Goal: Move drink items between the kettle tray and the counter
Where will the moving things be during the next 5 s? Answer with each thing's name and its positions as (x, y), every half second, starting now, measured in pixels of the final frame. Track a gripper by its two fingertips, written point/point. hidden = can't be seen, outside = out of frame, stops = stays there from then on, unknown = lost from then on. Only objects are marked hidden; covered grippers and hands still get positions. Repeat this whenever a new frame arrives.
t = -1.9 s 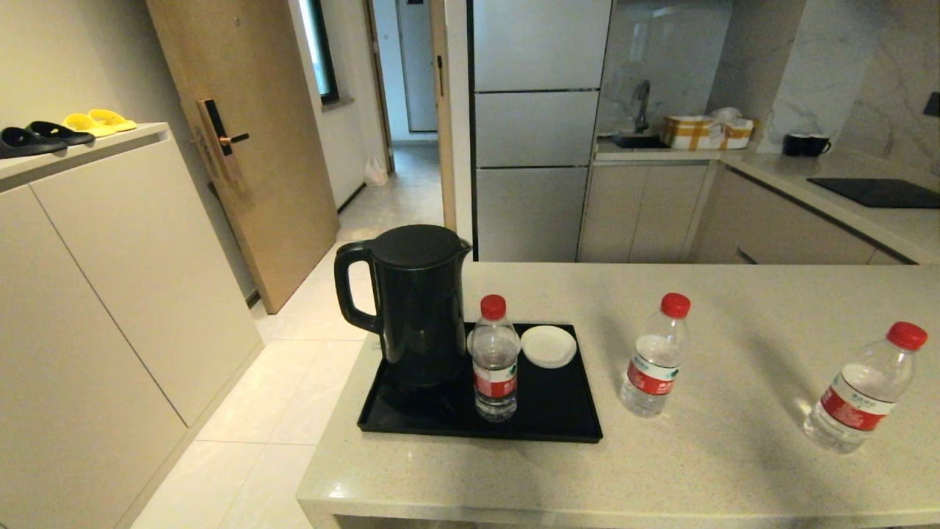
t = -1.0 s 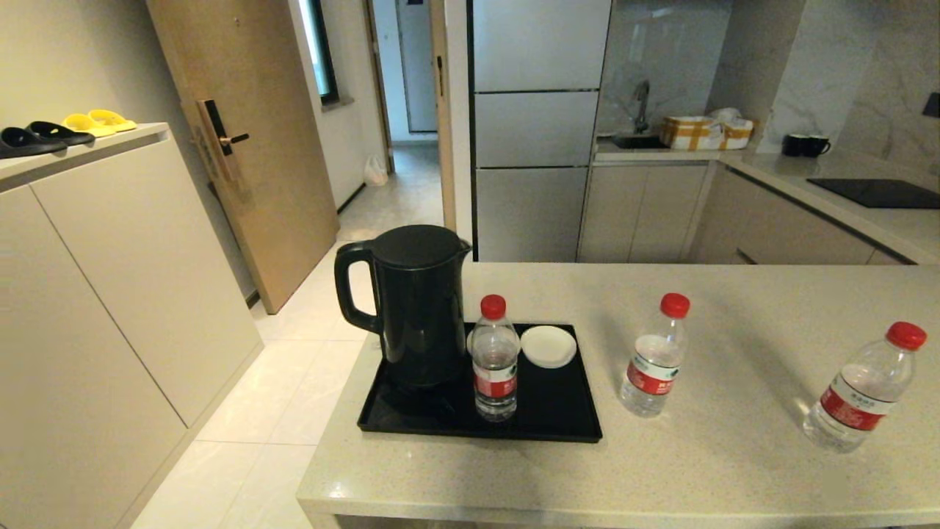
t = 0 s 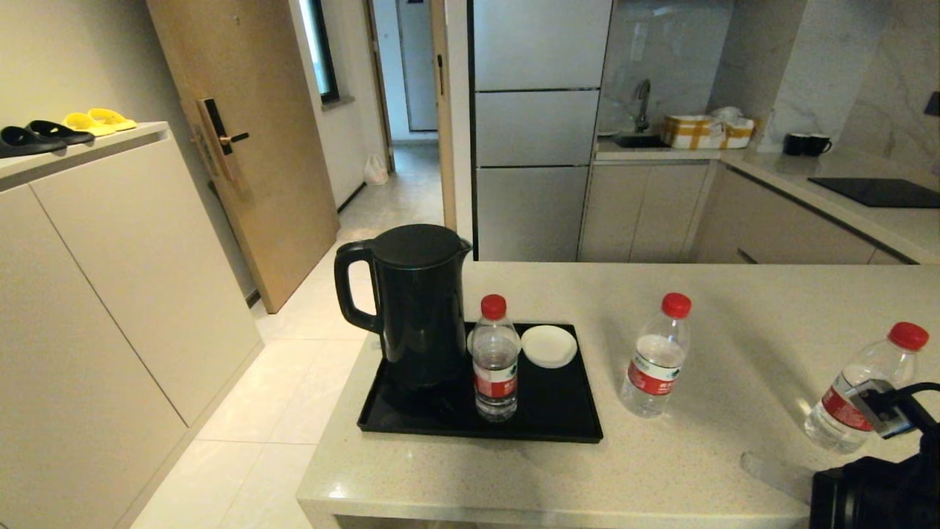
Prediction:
clear water bottle with red cap: (655, 357) (655, 357) (655, 357) (655, 357) (657, 355) (660, 353) (665, 334) (596, 243) (528, 254) (504, 286) (500, 296)
robot's right gripper: (740, 468)/(741, 467) (713, 457)/(744, 452) (683, 390)/(728, 381) (630, 383)/(682, 370) (615, 356)/(669, 346) (632, 355)/(660, 350) (632, 334)/(660, 329) (564, 240)/(591, 238) (502, 256)/(527, 251) (482, 289)/(506, 282) (480, 298)/(504, 291)

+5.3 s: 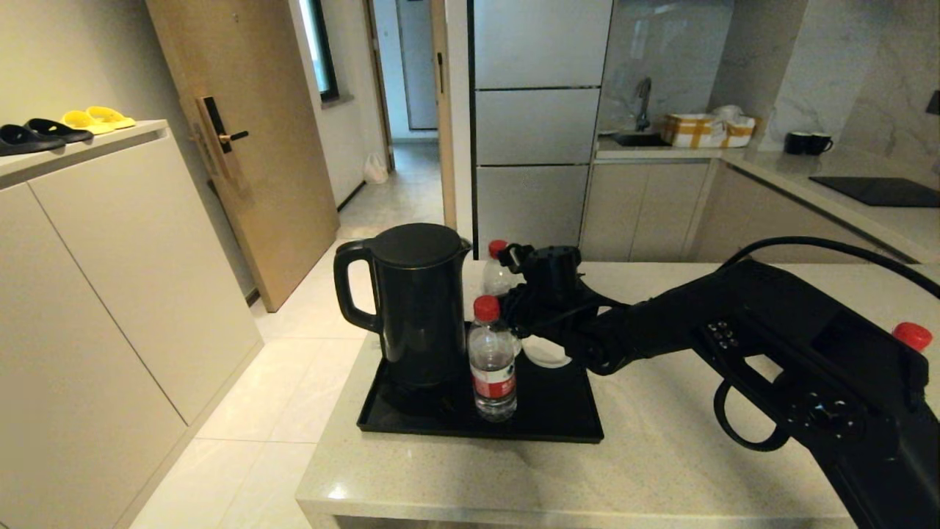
robot's right gripper: (478, 301)/(502, 293) (478, 302)/(501, 295) (471, 304)/(507, 293) (472, 303)/(517, 289) (478, 279)/(528, 269) (498, 228)/(552, 224) (535, 188)/(567, 189) (632, 230)/(634, 230) outside outside outside

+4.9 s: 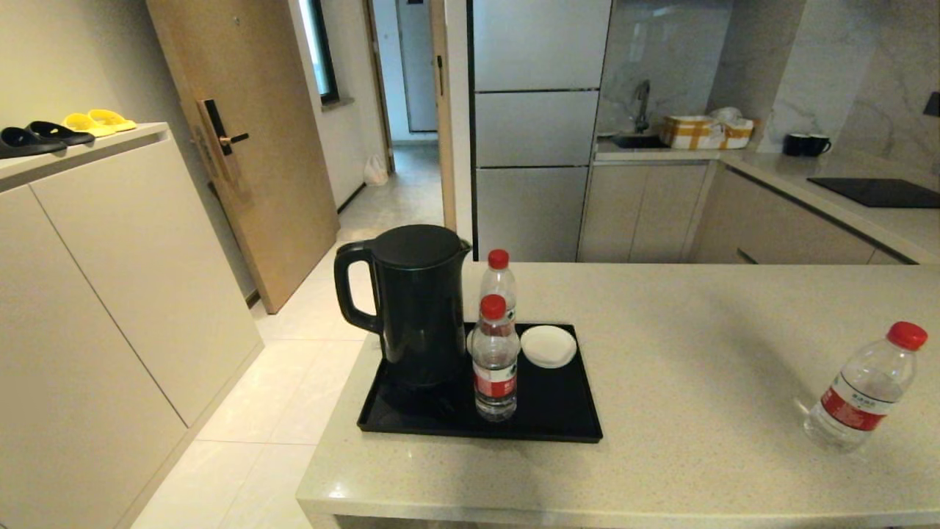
clear water bottle with red cap: (864, 389) (864, 389) (864, 389) (861, 388) (857, 386) (858, 383) (859, 383) (792, 359) (662, 326) (584, 335) (555, 344)
robot's right gripper: outside outside (929, 444)/outside (880, 408)/outside (812, 364)/(906, 389) (805, 362)/(894, 381) (826, 365)/(876, 375) (766, 358)/(807, 363) (631, 307)/(671, 307) (550, 321)/(584, 319) (540, 336)/(571, 334)

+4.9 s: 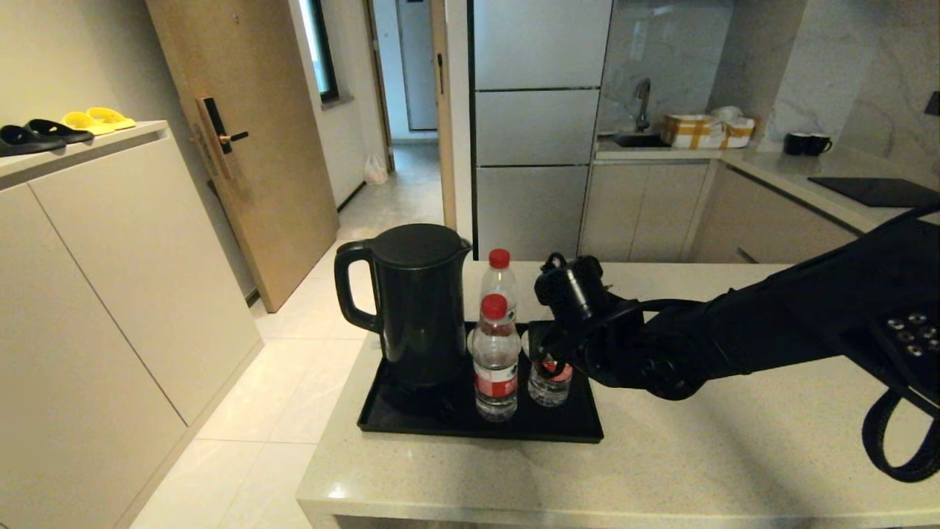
clear water bottle with red cap: (555, 348) (555, 319) (552, 303) (554, 315) stops
robot's right gripper: (538, 336)/(570, 334) (541, 304)/(571, 303) (538, 290)/(567, 289) (535, 302)/(569, 301) (535, 303)/(588, 300) (548, 345)/(615, 329) (767, 314)/(820, 310) outside outside outside outside

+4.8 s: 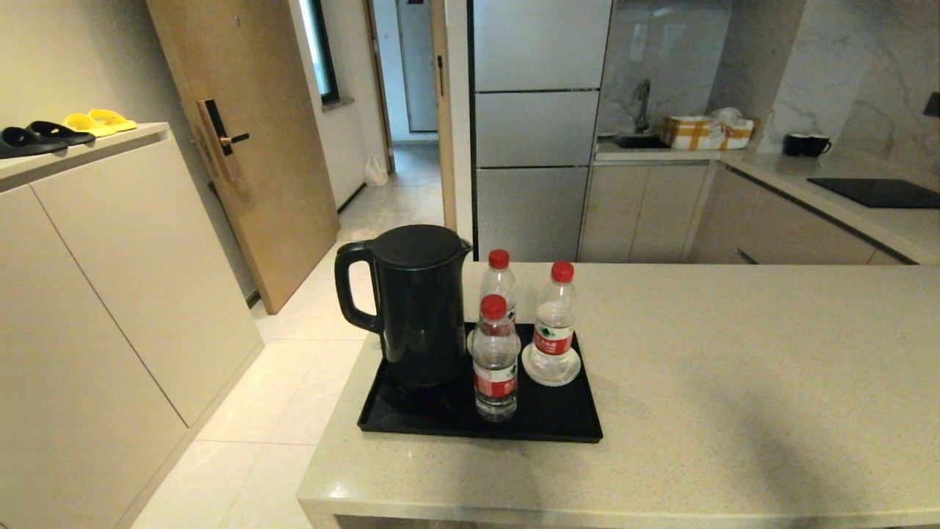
robot's right gripper: outside outside outside outside outside (810, 432)/(810, 430) (614, 374)/(616, 370) (560, 435)/(576, 397) (500, 378)/(536, 344) (479, 373)/(523, 342) (459, 389)/(504, 354)

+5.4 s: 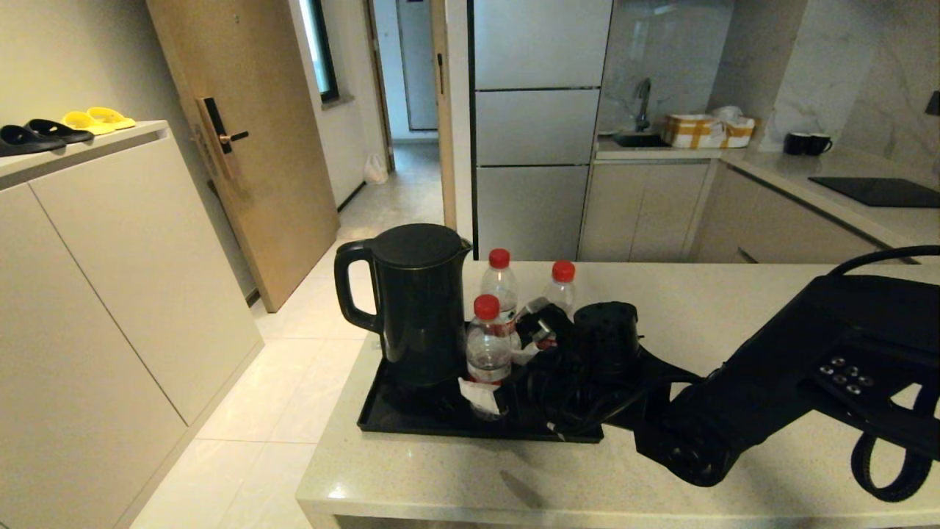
clear water bottle with red cap: (489, 360) (476, 358) (468, 354) (468, 354) (468, 354) (468, 354) (468, 355) (467, 356) (471, 345) (505, 298) (557, 238)
robot's right gripper: (458, 393)/(504, 359) (472, 383)/(495, 367) (489, 358)/(490, 358) (489, 360)/(491, 359) (469, 366)/(500, 349) (453, 361)/(496, 338) (432, 359)/(478, 334) (434, 370)/(471, 348) (443, 366)/(466, 352) (468, 316)/(493, 305) (573, 243)/(604, 239)

